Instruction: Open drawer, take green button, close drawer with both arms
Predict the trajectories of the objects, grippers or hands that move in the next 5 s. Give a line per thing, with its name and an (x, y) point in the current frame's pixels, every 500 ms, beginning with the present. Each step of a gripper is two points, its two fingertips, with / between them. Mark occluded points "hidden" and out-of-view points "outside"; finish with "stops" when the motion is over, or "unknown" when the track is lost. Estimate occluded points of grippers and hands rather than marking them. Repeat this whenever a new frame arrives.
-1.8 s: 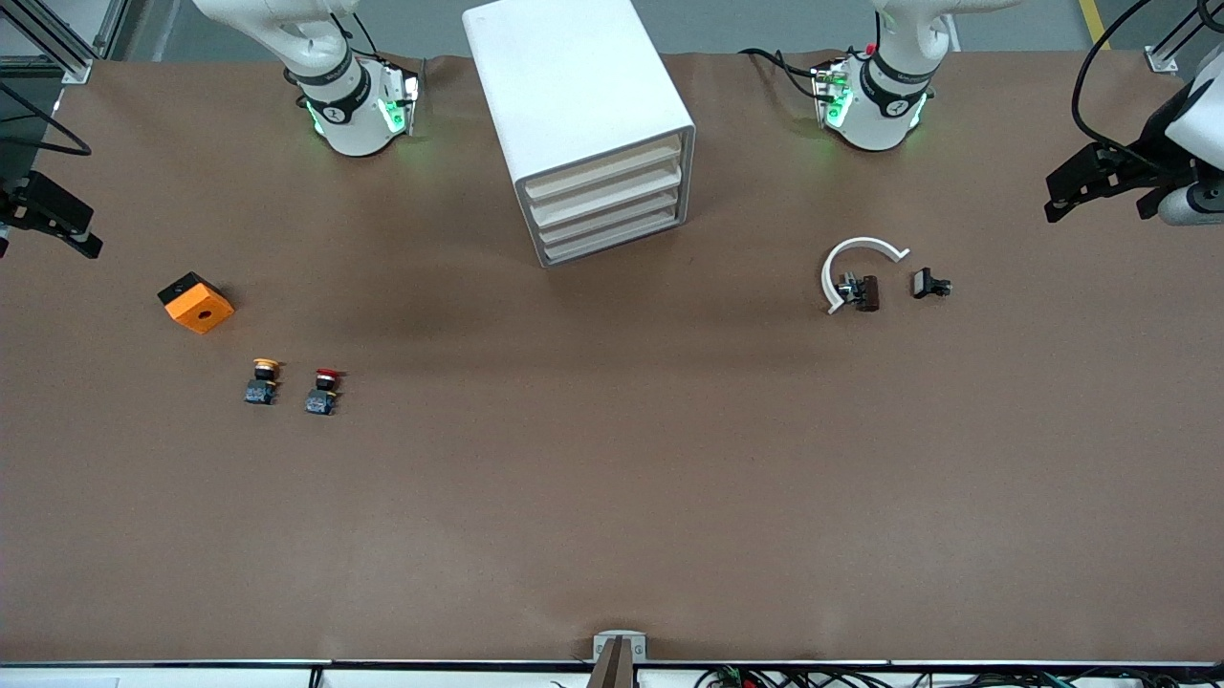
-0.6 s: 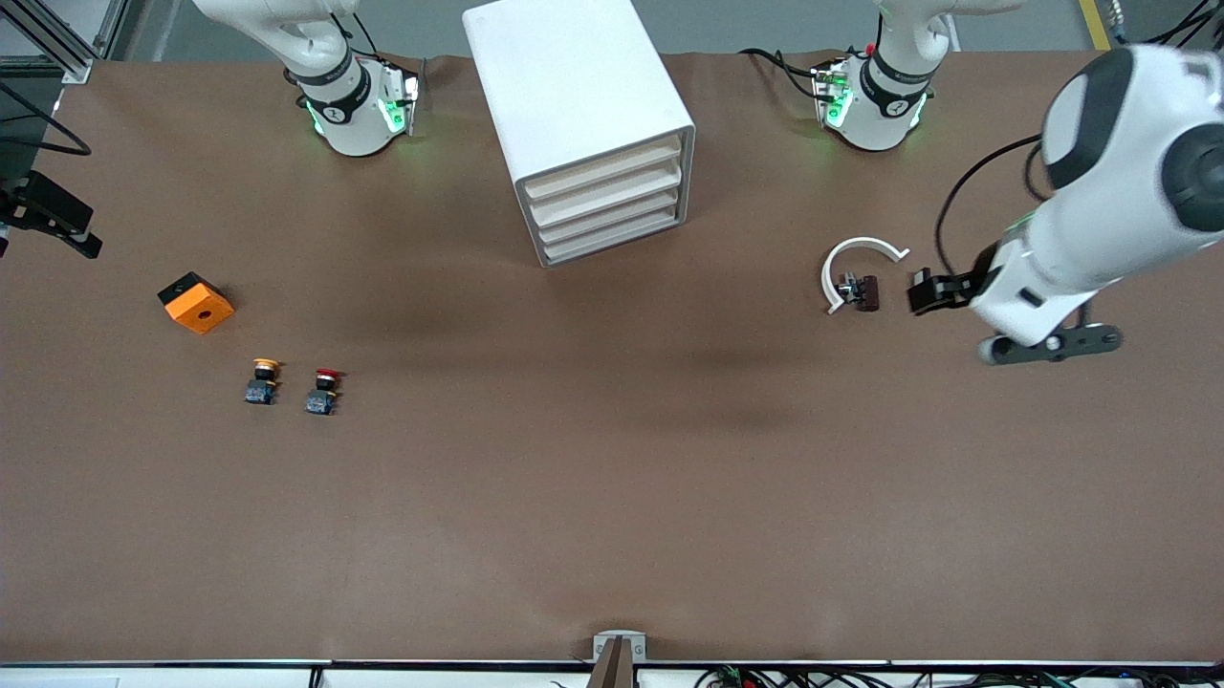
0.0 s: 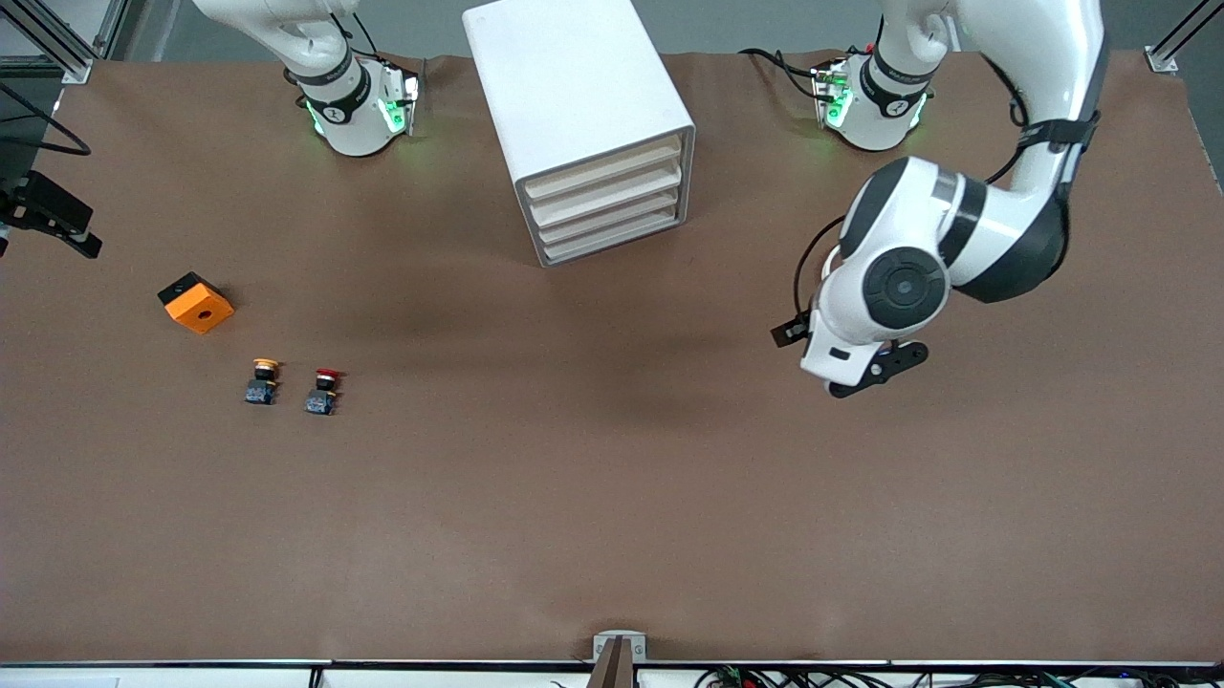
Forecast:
robot's left gripper: (790, 331)/(845, 305) (730, 346)/(772, 311) (691, 338)/(719, 295) (672, 330)/(686, 281) (647, 288)/(651, 240) (630, 269)/(628, 225) (620, 265)/(615, 223) (617, 245)/(611, 211) (615, 225)/(612, 208) (613, 215)/(611, 204) (614, 215)/(613, 209)
robot's right gripper: (6, 251)/(95, 251) (6, 251)/(95, 251) (6, 251)/(95, 251) (19, 253)/(107, 251) (37, 256)/(125, 253) (67, 265)/(153, 259) (75, 265)/(161, 258) (89, 269)/(174, 263) (138, 262)/(219, 263) (201, 247)/(278, 258) (285, 227)/(350, 251)

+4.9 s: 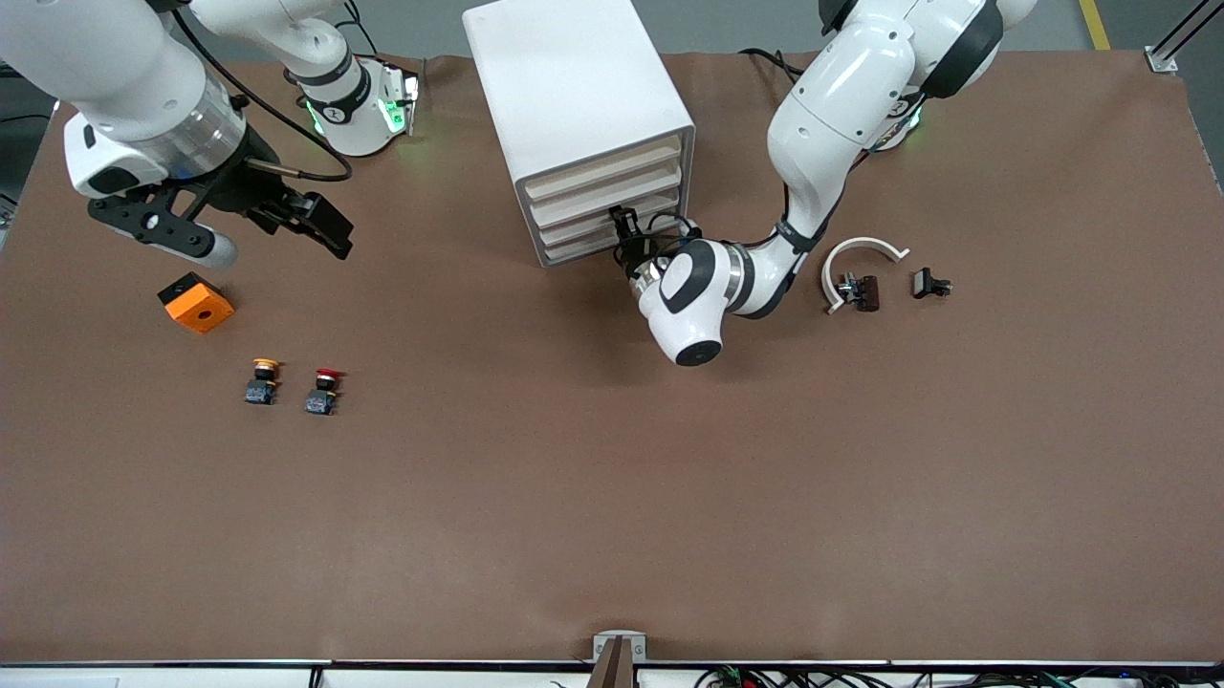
white drawer: (597, 187) (603, 199) (615, 222) (624, 242) stops
green push button: hidden (612, 212) (622, 233) (630, 253) stops
robot's left gripper: (614, 214)/(613, 209) (626, 238)/(625, 233) (639, 266)/(637, 260) (651, 288)/(648, 280) (669, 330)/(659, 294) (696, 365)/(684, 320) (740, 389)/(729, 334) (751, 380)/(757, 319) (728, 348)/(761, 299) (728, 330)/(772, 291) (715, 339)/(761, 308)
robot's right gripper: (280, 228)/(345, 251) (359, 213)/(417, 246) (451, 200)/(505, 238) (536, 189)/(586, 227) (590, 205)/(634, 242) (594, 244)/(633, 279) (593, 249)/(630, 284) (598, 247)/(635, 280) (601, 246)/(637, 280) (616, 258)/(632, 272) (616, 260)/(632, 274)

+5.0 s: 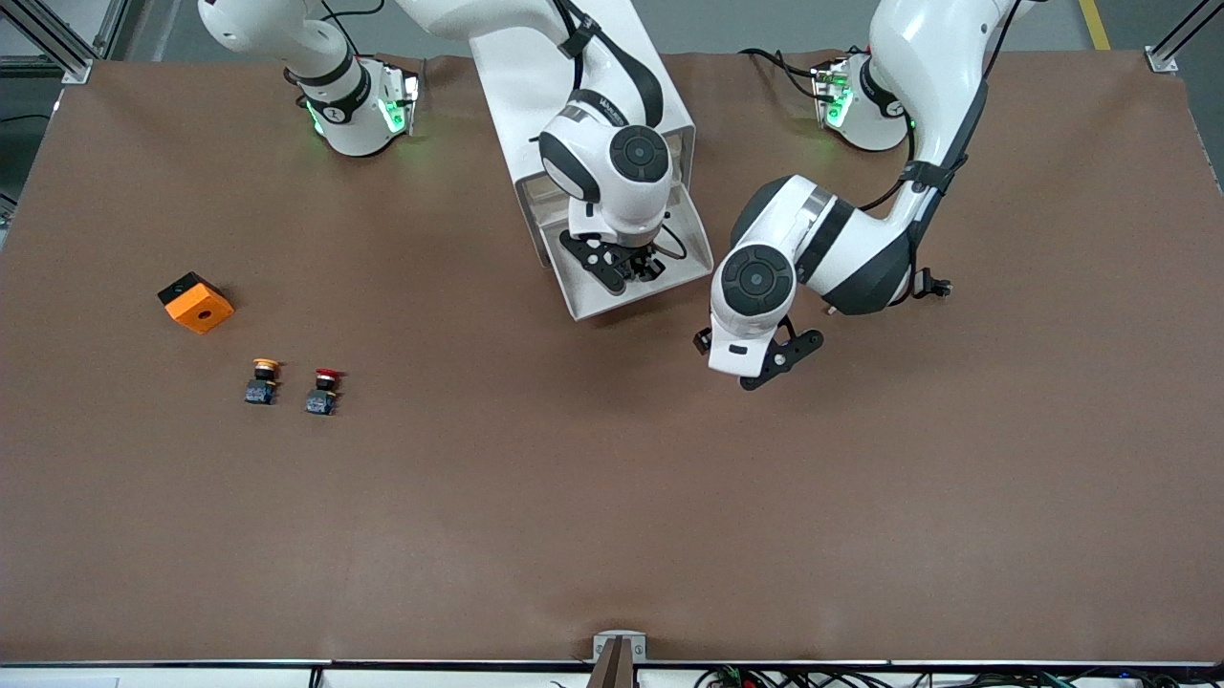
white drawer: (624, 243) (624, 243) (624, 243) (620, 239) (602, 201) (597, 188) stops
green push button: (629, 254) (569, 250) (502, 253) (407, 289) (367, 335) (362, 371) (367, 384) (374, 394) stops
robot's left gripper: (715, 340)/(761, 309) (702, 346)/(747, 321) (671, 330)/(716, 310) (636, 307)/(682, 291) (613, 272)/(658, 258) (594, 244)/(639, 230) (590, 237)/(634, 223) (591, 248)/(634, 233) (626, 316)/(667, 292) (715, 366)/(757, 335) (821, 386)/(867, 352)
robot's right gripper: (616, 260)/(632, 274) (576, 257)/(594, 274) (472, 269)/(496, 282) (390, 304)/(416, 311) (351, 351)/(377, 354) (345, 387)/(369, 389) (360, 401)/(382, 403) (362, 410)/(384, 411) (360, 413)/(382, 414) (348, 411)/(391, 414) (333, 395)/(385, 398)

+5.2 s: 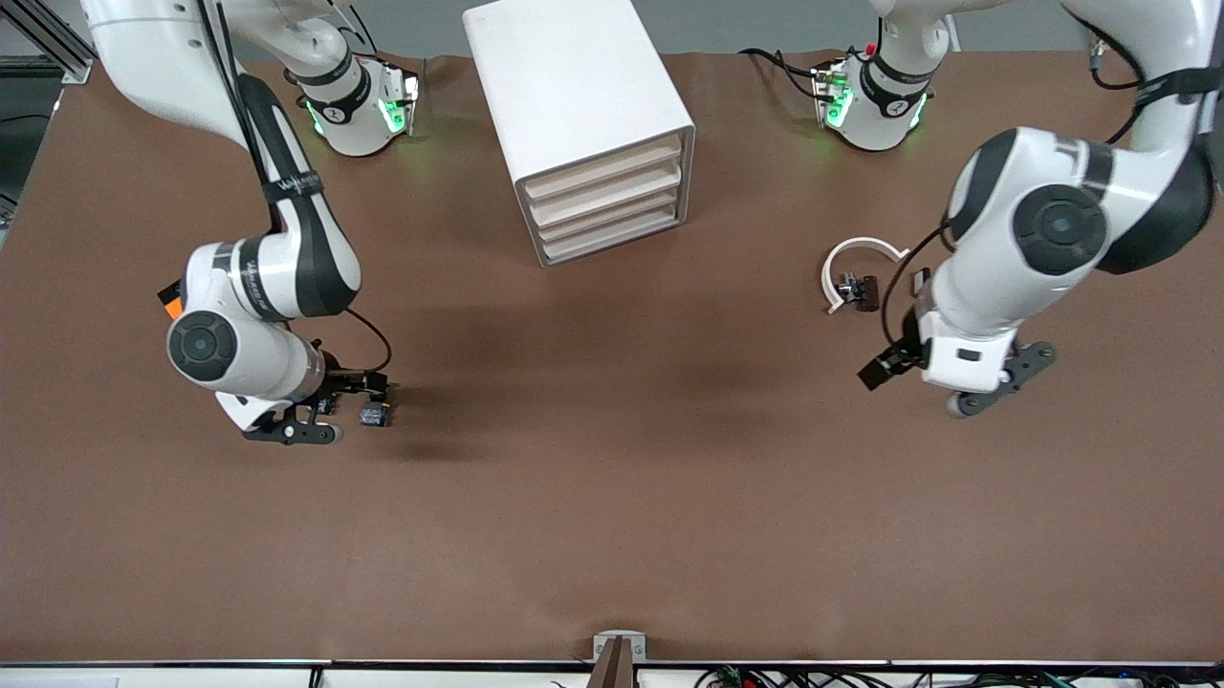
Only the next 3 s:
robot's left gripper: (872, 381)/(924, 346) (967, 387)/(1024, 352) (1051, 324)/(1123, 299) (1086, 258)/(1167, 242) (1074, 214)/(1157, 206) (1027, 212)/(1109, 211) (1022, 213)/(1104, 211)
robot's right gripper: (321, 384)/(375, 387) (283, 342)/(343, 345) (225, 294)/(288, 298) (156, 271)/(222, 279) (106, 268)/(174, 275) (67, 260)/(139, 264) (64, 244)/(140, 250)

